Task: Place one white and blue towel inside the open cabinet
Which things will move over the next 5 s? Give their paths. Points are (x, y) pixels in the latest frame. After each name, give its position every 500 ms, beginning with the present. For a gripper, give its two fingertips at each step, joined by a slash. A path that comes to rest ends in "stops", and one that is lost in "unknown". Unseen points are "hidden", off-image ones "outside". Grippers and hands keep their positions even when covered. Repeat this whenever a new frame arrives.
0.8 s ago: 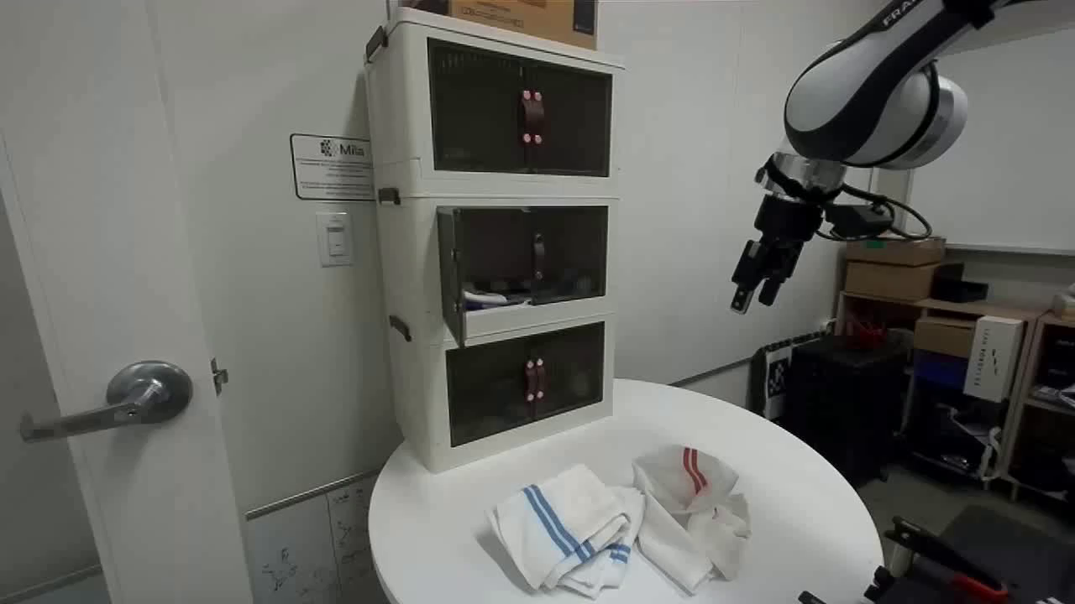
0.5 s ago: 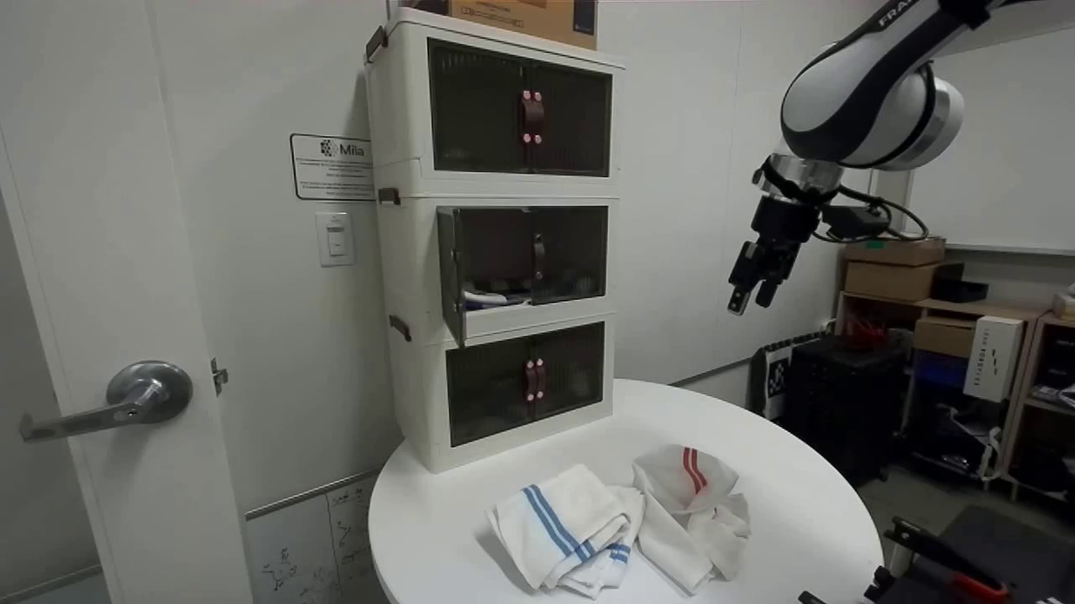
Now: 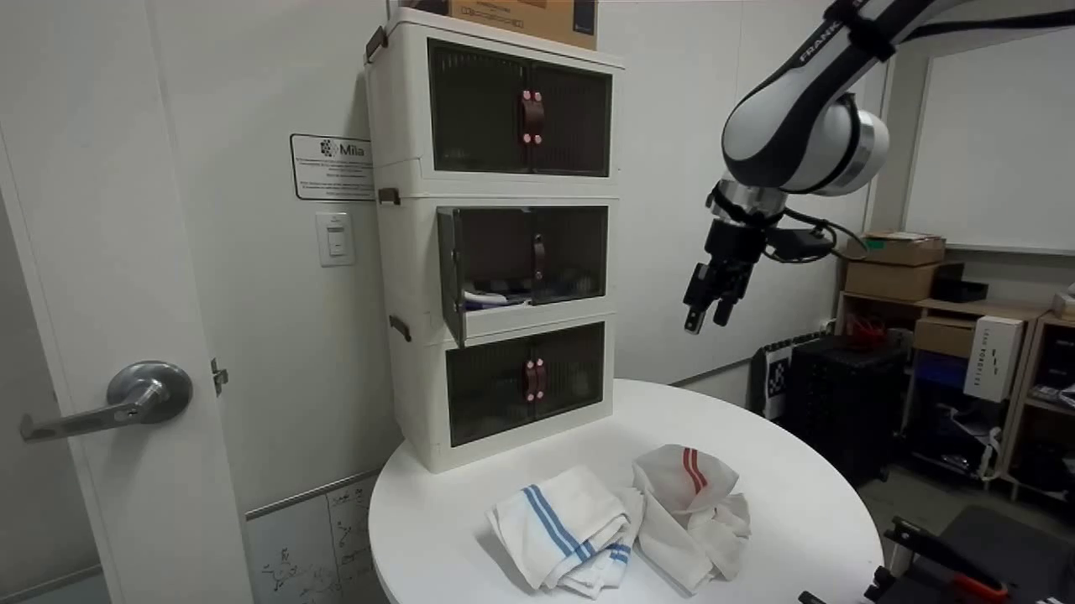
white towel with blue stripes: (556, 522) (556, 522) (556, 522) (556, 522) (552, 532) (551, 537) (551, 528) (548, 483) (544, 416) (530, 351) (512, 287)
gripper: (719, 322)/(693, 332) (648, 367)/(623, 380) (597, 412)/(571, 430) (587, 454)/(560, 476) (576, 488)/(548, 515) (563, 505)/(548, 522) (555, 503)/(551, 507) (550, 456)/(546, 460) (546, 394)/(542, 397) (538, 327)/(533, 329) (523, 264)/(518, 266)

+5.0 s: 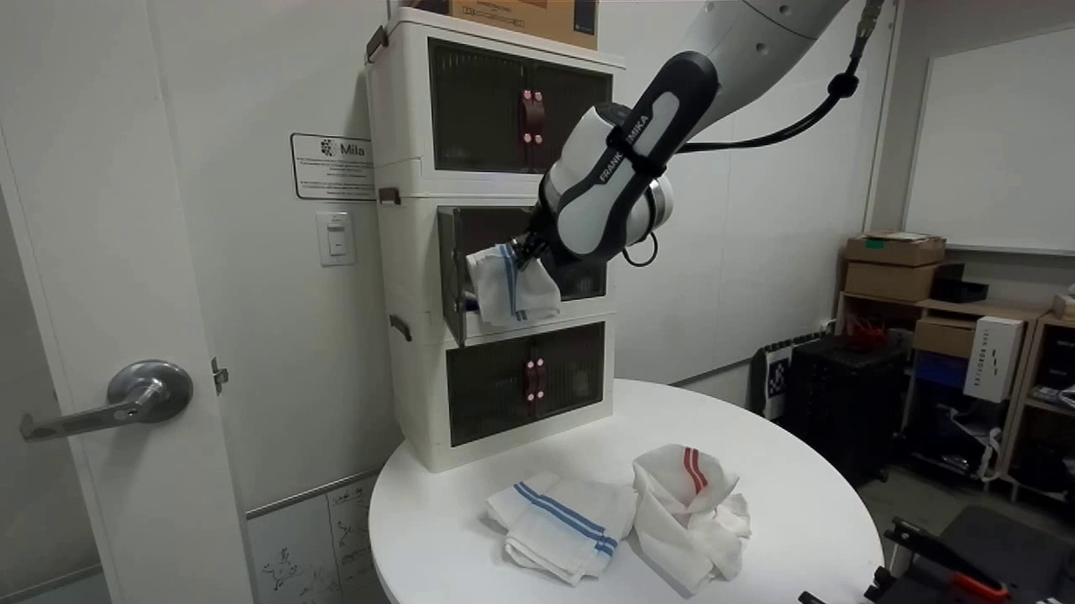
white towel with blue stripes: (512, 287) (502, 276) (493, 267) (486, 273) (484, 279) (485, 283) stops
gripper: (523, 264)/(518, 266) (504, 232)/(499, 233) (498, 245)/(493, 246) (489, 248)/(484, 249) (484, 247)/(479, 248) (494, 255)/(469, 263) (503, 246)/(468, 259) (499, 251)/(465, 269) (531, 272)/(496, 289) (612, 259)/(577, 274) (671, 275)/(629, 283)

